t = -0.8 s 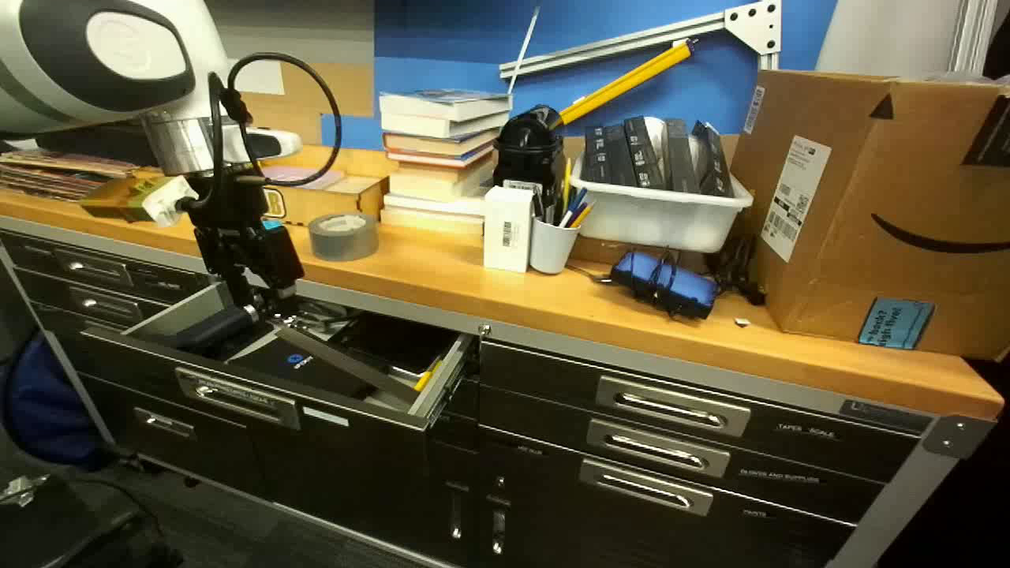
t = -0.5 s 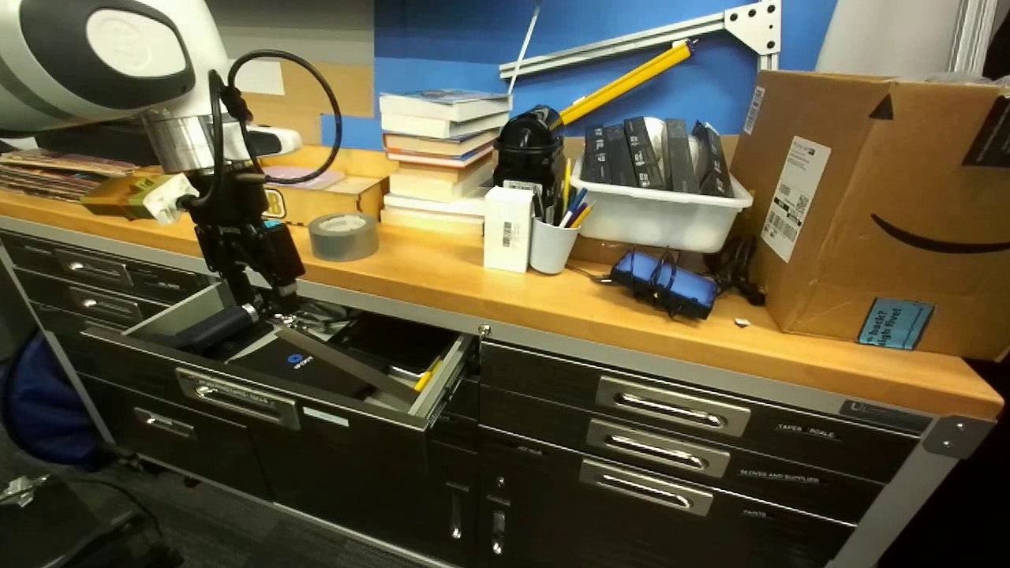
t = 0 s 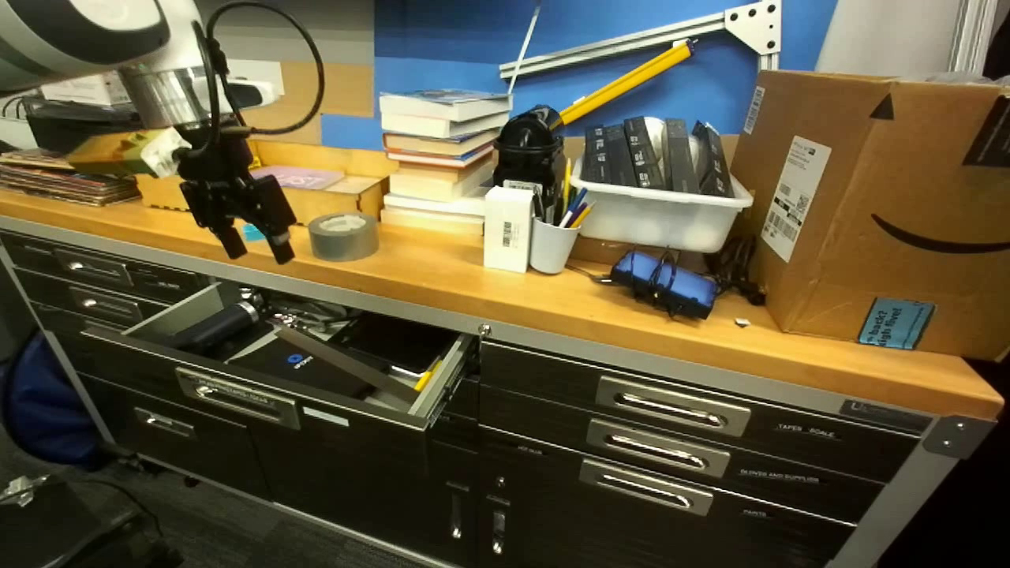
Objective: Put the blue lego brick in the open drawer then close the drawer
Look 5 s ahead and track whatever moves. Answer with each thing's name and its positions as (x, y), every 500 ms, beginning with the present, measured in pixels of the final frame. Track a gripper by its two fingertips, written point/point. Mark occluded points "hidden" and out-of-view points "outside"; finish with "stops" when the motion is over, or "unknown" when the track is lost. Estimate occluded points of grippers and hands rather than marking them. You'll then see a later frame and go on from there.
blue lego brick: (264, 230) (264, 230) (264, 230) (264, 230) (264, 231) (254, 237) (252, 284) (288, 358) stops
gripper: (287, 261)/(243, 257) (247, 223)/(197, 222) (250, 232)/(209, 232) (272, 229)/(236, 227) (286, 230)/(262, 228) (269, 240)/(253, 239) (271, 285)/(252, 286) (297, 347)/(266, 345) (284, 368)/(229, 361) (257, 426)/(194, 415) (274, 433)/(217, 416)

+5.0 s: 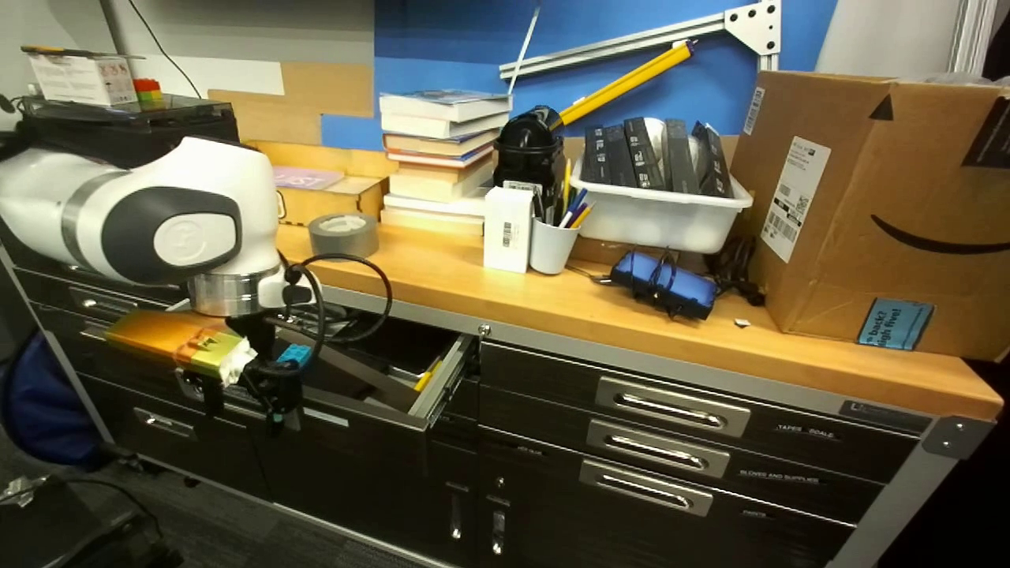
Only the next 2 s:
blue lego brick: (292, 360) (307, 346) (329, 325) hidden hidden
black drawer with metal handle: (284, 363) (298, 352) (315, 341) (329, 333) (335, 329)
gripper: (274, 433)/(217, 416) (292, 412)/(248, 388) (338, 371)/(298, 353) (371, 345)/(323, 331) (392, 336)/(340, 326)

